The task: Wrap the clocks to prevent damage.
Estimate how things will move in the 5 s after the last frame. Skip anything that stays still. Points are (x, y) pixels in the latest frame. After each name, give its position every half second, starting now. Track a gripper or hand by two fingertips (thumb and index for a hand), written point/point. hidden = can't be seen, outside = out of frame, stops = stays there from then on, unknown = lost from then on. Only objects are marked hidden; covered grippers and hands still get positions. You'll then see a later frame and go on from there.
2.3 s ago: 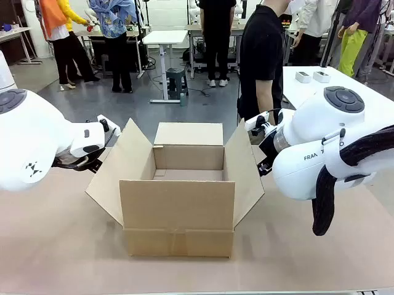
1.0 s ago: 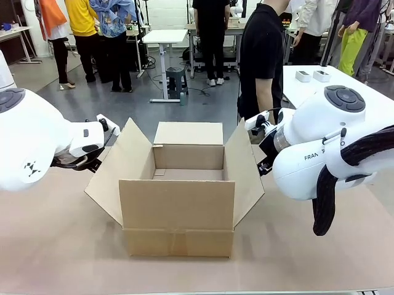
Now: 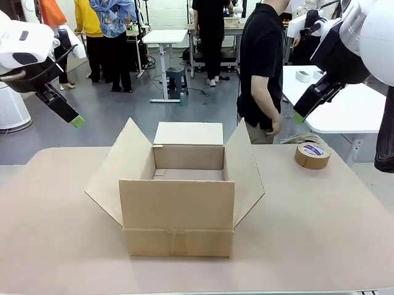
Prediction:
small white clock: (303, 77) hidden hidden hidden (303, 77) (303, 77) hidden (329, 90) hidden hidden hidden
small white clock: (321, 77) hidden hidden hidden hidden hidden (327, 83) (337, 90) hidden hidden hidden
hand on the left: (275, 133)/(267, 136) outside outside outside (342, 76)/(347, 79) (351, 86)/(357, 89) (343, 86)/(348, 90) (335, 91)/(340, 94) (347, 94)/(353, 97) (377, 98)/(384, 102) (386, 100)/(390, 104)
hand on the right: outside outside outside outside (297, 74)/(304, 72) outside (319, 85)/(331, 80) (325, 87)/(337, 86) (327, 85)/(337, 83) (331, 83)/(339, 82) outside
robot's left gripper: (79, 124)/(62, 104) (82, 127)/(65, 108) (72, 131)/(78, 114) (32, 129)/(52, 112) (28, 127)/(44, 110) (28, 129)/(44, 112) (29, 127)/(41, 113) (39, 119)/(43, 114) (43, 118)/(43, 118) (52, 116)/(52, 116) (79, 125)/(79, 125)
robot's right gripper: (323, 102)/(296, 120) (318, 109)/(293, 126) (305, 109)/(300, 129) (318, 113)/(321, 129) (331, 107)/(329, 122) (329, 109)/(328, 124) (326, 113)/(325, 124) (323, 118)/(323, 121) (324, 121)/(324, 121) (315, 115)/(315, 115) (277, 129)/(277, 129)

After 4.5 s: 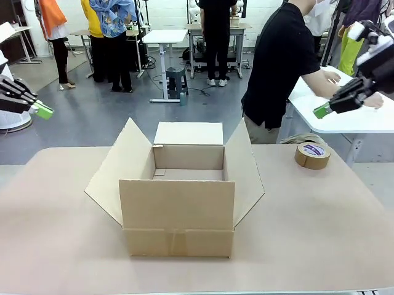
clear bubble wrap sheet: (348, 98) (349, 98) (351, 93) (347, 89) (337, 92) hidden hidden hidden hidden (324, 77) (331, 76)
hand on the left: (377, 98)/(384, 102) (386, 100)/(390, 104) (390, 93)/(393, 96) (376, 85)/(382, 86) (354, 95)/(361, 97) outside outside outside outside (360, 74)/(367, 76) (351, 81)/(358, 84)
hand on the right: (331, 83)/(339, 82) outside outside (338, 75)/(345, 73) (319, 80)/(324, 80) outside outside outside outside (318, 64)/(321, 60) (326, 65)/(333, 62)
robot's left gripper: (52, 116)/(52, 116) (79, 125)/(79, 125) (113, 137)/(113, 137) (114, 138)/(114, 138) (122, 143)/(122, 143) (122, 157)/(122, 157) (116, 163)/(116, 163) (114, 169)/(114, 169) (118, 180)/(118, 180) stops
robot's right gripper: (315, 115)/(315, 115) (277, 129)/(277, 129) (240, 142)/(240, 142) (238, 141)/(238, 141) (236, 144)/(236, 144) (240, 155)/(240, 155) (253, 164)/(253, 164) (263, 174)/(262, 174) (264, 185)/(263, 185) stops

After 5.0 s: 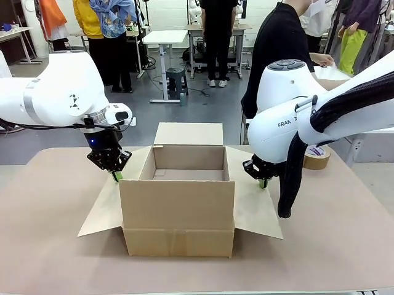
clear bubble wrap sheet: (331, 76) (333, 80) (335, 83) (335, 84) (334, 85) (332, 85) (331, 85) hidden hidden (342, 81) (340, 83)
hand on the left: (351, 81)/(358, 84) (349, 79)/(356, 80) (346, 77)/(353, 76) (339, 81)/(347, 82) (335, 83)/(341, 85) (332, 84)/(339, 85) outside (336, 85)/(343, 87) (337, 81)/(345, 83) (338, 75)/(346, 80) (336, 79)/(342, 84)
hand on the right: (326, 65)/(333, 62) (331, 71)/(339, 67) (335, 76)/(345, 72) (331, 80)/(341, 75) (325, 81)/(332, 75) (322, 82)/(330, 78) (324, 84)/(333, 85) (324, 85)/(332, 86) outside outside (332, 78)/(342, 76)

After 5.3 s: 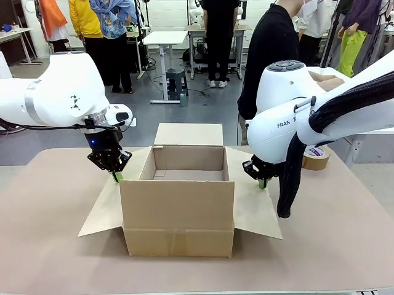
hand on the left: (337, 79)/(344, 82) (335, 83)/(342, 85) (335, 84)/(342, 86) (335, 84)/(342, 85) (336, 83)/(344, 83) (331, 85)/(337, 87) outside outside outside outside outside
hand on the right: (327, 81)/(336, 78) (321, 82)/(329, 79) (319, 81)/(328, 77) (326, 80)/(336, 72) (325, 84)/(335, 80) (321, 85)/(331, 84) outside outside outside outside outside

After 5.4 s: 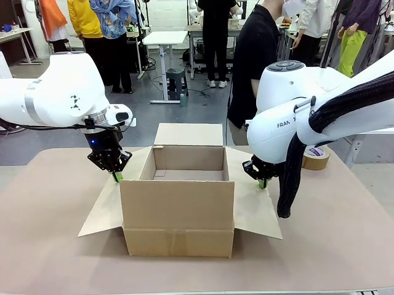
small white clock: hidden hidden (225, 104) (213, 128) (192, 169) (188, 178) stops
small white clock: hidden hidden (226, 96) (213, 120) (192, 160) (188, 169) stops
clear bubble wrap sheet: hidden hidden (227, 100) (214, 124) (192, 164) (188, 171) (189, 171) (190, 170) (190, 171) (191, 171) (194, 173)
hand on the left: outside outside (219, 92)/(207, 107) (206, 118)/(192, 131) (185, 162)/(167, 171) (173, 161)/(160, 169) (164, 149)/(158, 156) (158, 140)/(155, 148) (157, 136)/(153, 145) (156, 130)/(151, 139) (160, 126)/(150, 130)
hand on the right: outside outside (228, 87)/(241, 97) (219, 111)/(231, 123) (203, 151)/(214, 167) (210, 153)/(218, 167) (221, 146)/(226, 155) (226, 139)/(230, 147) (219, 130)/(225, 142) (211, 127)/(218, 139) (199, 144)/(205, 146)
robot's left gripper: (118, 180)/(118, 180) (118, 180)/(118, 180) (118, 180)/(118, 180) (118, 180)/(118, 180) (118, 180)/(118, 180) (118, 180)/(118, 180) (118, 180)/(118, 180) (112, 175)/(112, 175) (62, 159)/(62, 159) (35, 155)/(35, 155) (43, 158)/(44, 158)
robot's right gripper: (263, 185)/(263, 185) (263, 185)/(263, 185) (263, 185)/(263, 185) (263, 185)/(263, 185) (263, 185)/(263, 185) (263, 185)/(263, 185) (263, 185)/(263, 185) (270, 171)/(270, 171) (313, 151)/(313, 151) (351, 157)/(351, 157) (356, 159)/(356, 159)

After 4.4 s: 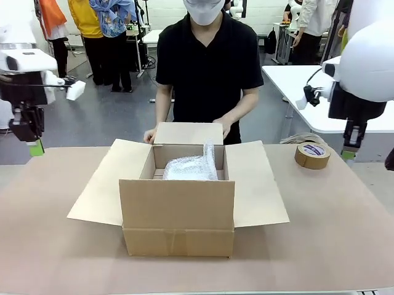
hand on the left: (156, 133)/(151, 143) (158, 117)/(151, 121) (167, 159)/(145, 168) (174, 166)/(154, 186) (174, 172)/(155, 190) (174, 175)/(156, 192) (173, 176)/(156, 192) stops
hand on the right: (214, 123)/(222, 138) (199, 144)/(206, 144) (199, 145)/(204, 154) (198, 145)/(204, 155) (217, 141)/(226, 143) outside outside outside outside outside outside
robot's right gripper: (346, 156)/(346, 157) (356, 158)/(356, 158) (356, 158)/(356, 159) (356, 158)/(356, 159) (356, 158)/(356, 159) (356, 158)/(356, 159) (356, 158)/(356, 159) (350, 159)/(350, 159) (315, 177)/(315, 177) (303, 180)/(303, 180) (304, 179)/(304, 179)

